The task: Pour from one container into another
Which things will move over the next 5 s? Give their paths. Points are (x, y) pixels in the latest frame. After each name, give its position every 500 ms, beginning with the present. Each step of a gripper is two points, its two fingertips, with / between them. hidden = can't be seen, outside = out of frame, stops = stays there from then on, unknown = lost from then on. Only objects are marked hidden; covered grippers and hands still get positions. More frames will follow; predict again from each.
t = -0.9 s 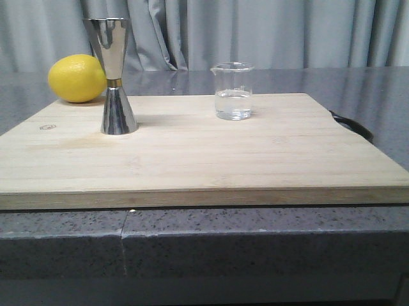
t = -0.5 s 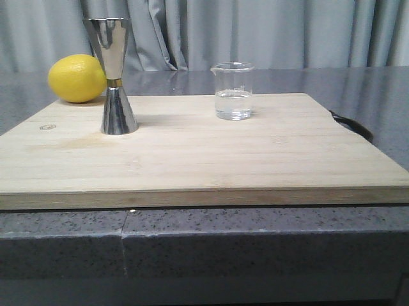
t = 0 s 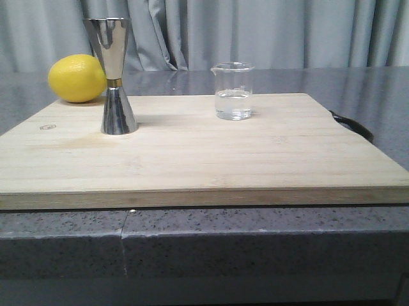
robot's left gripper: outside outside outside outside outside outside outside outside outside (50, 60)/(64, 59) (89, 73)/(89, 76)

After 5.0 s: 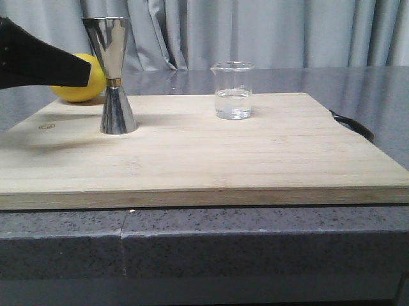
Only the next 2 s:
robot's left gripper: (89, 73)/(89, 76) (135, 81)/(141, 85) (143, 81)/(148, 85) (144, 73)/(148, 75) (144, 60)/(148, 62)

